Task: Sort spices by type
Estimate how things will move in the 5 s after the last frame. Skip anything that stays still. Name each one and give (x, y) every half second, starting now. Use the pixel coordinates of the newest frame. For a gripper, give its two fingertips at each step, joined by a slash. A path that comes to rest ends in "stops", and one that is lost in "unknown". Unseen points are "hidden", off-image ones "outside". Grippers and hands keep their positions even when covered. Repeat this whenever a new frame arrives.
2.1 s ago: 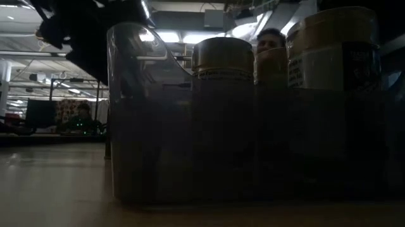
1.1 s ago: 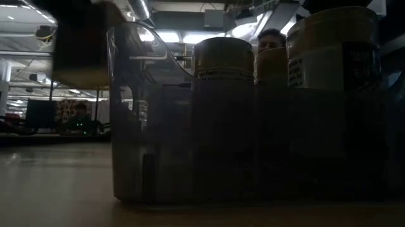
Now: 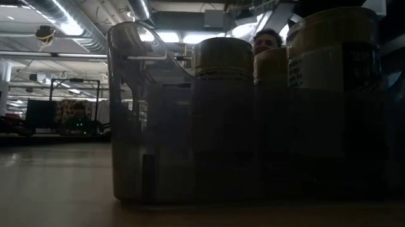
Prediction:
robot's left gripper: outside outside outside outside outside (108, 29)/(84, 15) (147, 35)/(139, 26) (159, 35)/(156, 28) (160, 30)/(155, 22) stops
robot's right gripper: (278, 74)/(287, 66) (274, 71)/(284, 65) (274, 71)/(284, 65) (277, 73)/(286, 68) (300, 72)/(306, 67) (334, 40)/(342, 40) (350, 63)/(362, 61) (368, 87)/(384, 79) (370, 89)/(390, 85) (378, 105)/(402, 99) (384, 114)/outside

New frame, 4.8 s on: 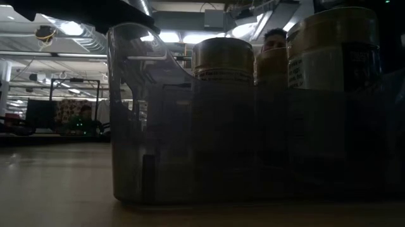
robot's right gripper: (384, 111)/outside (373, 115)/(392, 111) (370, 114)/(385, 111) (354, 104)/(365, 102) (292, 60)/(301, 68) (256, 49)/(259, 59) (236, 51)/(235, 57) (246, 88)/(242, 88) (248, 99)/(244, 97) (251, 106)/(247, 104) (247, 96)/(243, 95)

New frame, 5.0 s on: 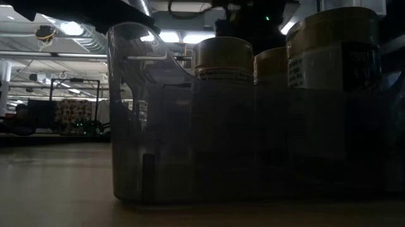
robot's left gripper: (160, 31)/(155, 24) (159, 30)/(154, 25) (154, 47)/(153, 45) (134, 57)/(134, 56) (123, 64)/(123, 64) (117, 65)/(116, 64) (108, 57)/(108, 57) stops
robot's right gripper: (247, 96)/(243, 95) (264, 65)/(259, 70) (285, 58)/(283, 61) (298, 51)/(298, 51) (310, 51)/(310, 51) (317, 58)/(317, 58) (323, 59)/(323, 60) (328, 56)/(328, 56) stops

